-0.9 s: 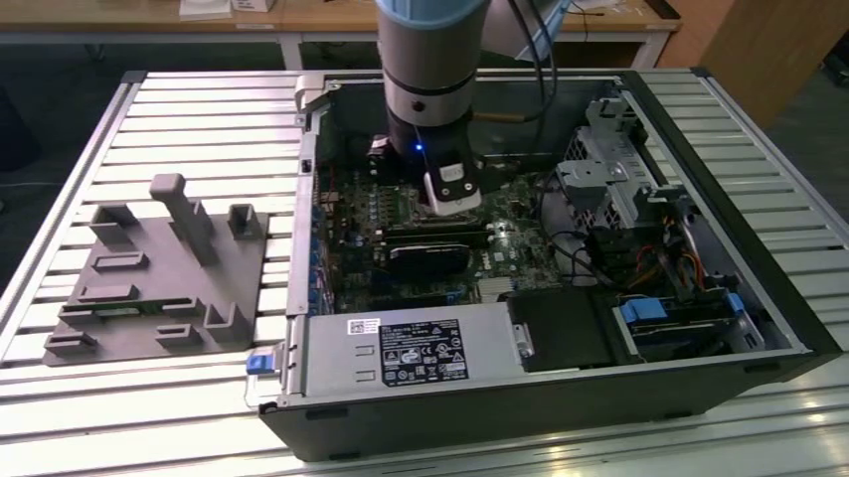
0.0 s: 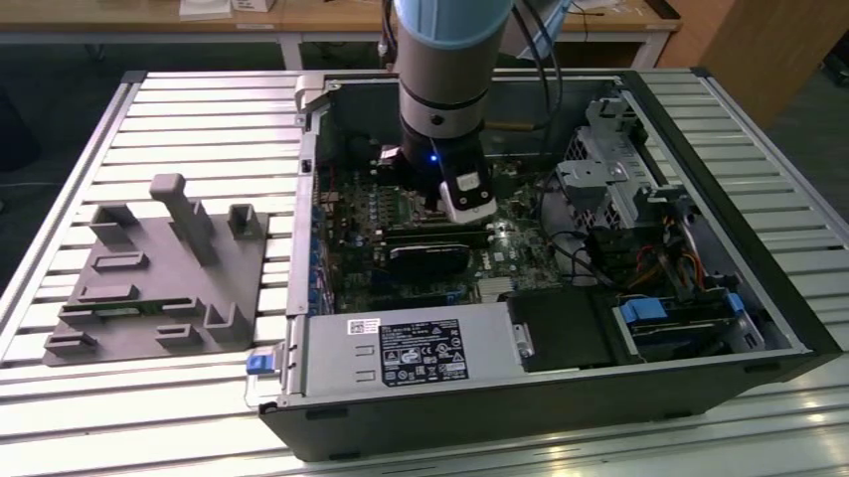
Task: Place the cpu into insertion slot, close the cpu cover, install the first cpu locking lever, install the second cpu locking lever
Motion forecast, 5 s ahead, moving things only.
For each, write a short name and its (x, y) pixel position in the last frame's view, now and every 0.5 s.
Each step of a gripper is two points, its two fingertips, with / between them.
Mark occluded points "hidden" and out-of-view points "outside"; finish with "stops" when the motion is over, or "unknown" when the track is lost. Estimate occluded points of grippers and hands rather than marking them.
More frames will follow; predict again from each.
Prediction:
gripper: (433, 210)/(432, 210) (432, 216)/(432, 216) (430, 219)/(430, 219) (426, 218)/(426, 218) (424, 221)/(424, 221) (424, 221)/(423, 221) (422, 222)/(422, 222) (419, 224)/(418, 224) (412, 227)/(412, 227) stops

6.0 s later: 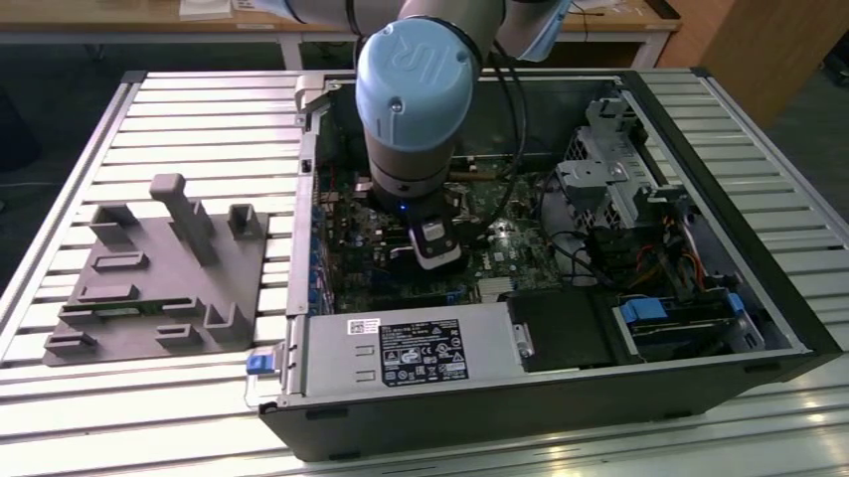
gripper: (408, 226)/(408, 226) (408, 227)/(407, 227) (408, 227)/(407, 227) (408, 221)/(408, 221) (410, 220)/(410, 220) (416, 223)/(415, 223) (422, 219)/(421, 219) (424, 216)/(423, 216) (426, 217)/(426, 217) stops

